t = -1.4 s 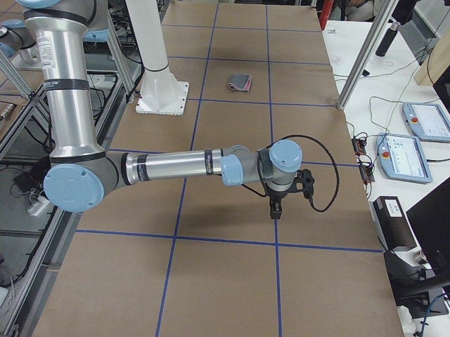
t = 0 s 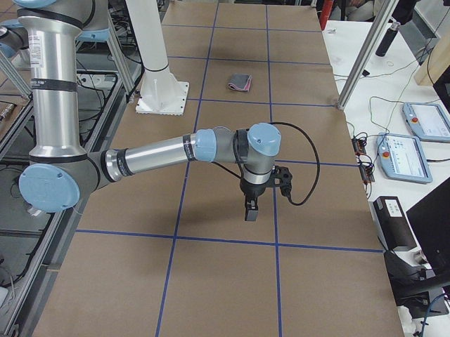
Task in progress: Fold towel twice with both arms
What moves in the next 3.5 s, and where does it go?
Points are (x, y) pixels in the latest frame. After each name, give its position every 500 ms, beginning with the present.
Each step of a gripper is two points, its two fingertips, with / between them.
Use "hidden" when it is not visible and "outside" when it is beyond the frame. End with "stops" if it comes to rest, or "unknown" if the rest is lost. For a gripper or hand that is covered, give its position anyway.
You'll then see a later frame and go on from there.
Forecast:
robot's right gripper: (250, 195)/(251, 218) (240, 195)/(240, 219) (237, 201)/(237, 225) (238, 202)/(239, 226) stops

